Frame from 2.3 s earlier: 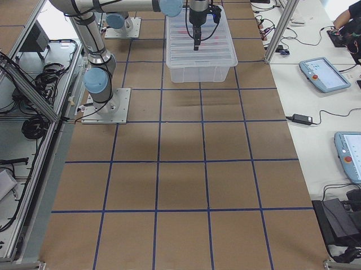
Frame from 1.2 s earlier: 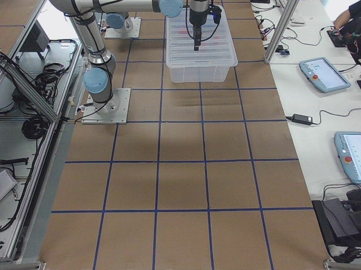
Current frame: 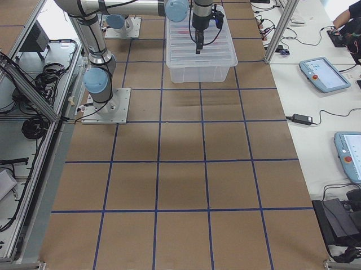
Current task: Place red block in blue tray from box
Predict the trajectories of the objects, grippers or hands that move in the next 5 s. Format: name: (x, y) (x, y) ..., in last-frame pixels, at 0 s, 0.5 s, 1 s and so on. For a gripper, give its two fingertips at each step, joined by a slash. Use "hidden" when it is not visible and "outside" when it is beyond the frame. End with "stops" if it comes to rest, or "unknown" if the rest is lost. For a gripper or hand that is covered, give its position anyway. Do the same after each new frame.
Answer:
clear plastic box lid: (199, 35) (199, 35) (199, 35) (199, 35) (200, 39) (201, 42) (201, 43) (201, 44) (201, 47) (201, 50) (201, 54)
robot's right gripper: (197, 42)/(197, 53) (206, 52)/(208, 63) (208, 59)/(209, 70) (207, 63)/(208, 74) (209, 68)/(209, 79) (210, 72)/(211, 83) (210, 73)/(211, 83) (210, 74)/(211, 84) (210, 77)/(211, 88) (210, 82)/(212, 93) (210, 87)/(212, 98)

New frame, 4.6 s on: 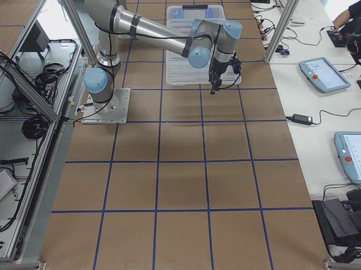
robot's left gripper: outside outside outside outside outside (196, 8)/(198, 15) (196, 18)/(199, 25) (197, 23)/(200, 30) (198, 26)/(200, 34) (199, 31)/(201, 37) (199, 32)/(200, 35)
robot's right gripper: (210, 83)/(212, 94) (210, 87)/(212, 99) (210, 91)/(212, 103) (212, 89)/(215, 100) (213, 74)/(216, 86) (211, 67)/(214, 80) stops

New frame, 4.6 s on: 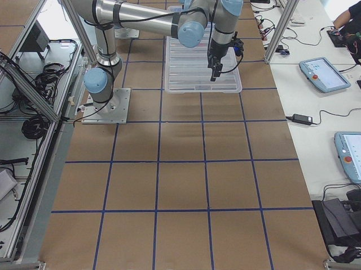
robot's left gripper: (199, 31)/(200, 37) (199, 32)/(200, 35) (199, 23)/(200, 26) (200, 8)/(201, 10) outside (195, 1)/(195, 3) (193, 11)/(194, 13) (194, 1)/(195, 5) outside outside outside
robot's right gripper: (210, 68)/(212, 81) (210, 68)/(212, 81) (210, 67)/(212, 80) (210, 67)/(212, 79) (210, 66)/(212, 79) (210, 66)/(212, 78) (210, 65)/(212, 78) (210, 65)/(212, 78) (209, 69)/(211, 81) (207, 81)/(208, 94) (205, 90)/(205, 103)

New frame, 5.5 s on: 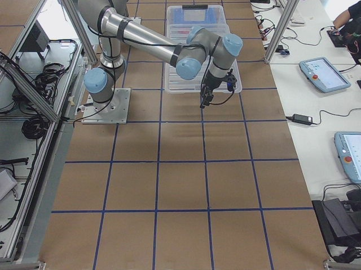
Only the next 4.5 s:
clear plastic box lid: (201, 57) (201, 56) (201, 55) (201, 51) (200, 44) (199, 38) stops
robot's right gripper: (202, 95)/(202, 107) (201, 96)/(201, 109) (201, 93)/(201, 106) (203, 87)/(201, 99) (204, 77)/(202, 88) (204, 70)/(201, 80) (203, 68)/(200, 78) (205, 65)/(203, 75) (214, 50)/(211, 62) (203, 41)/(201, 52)

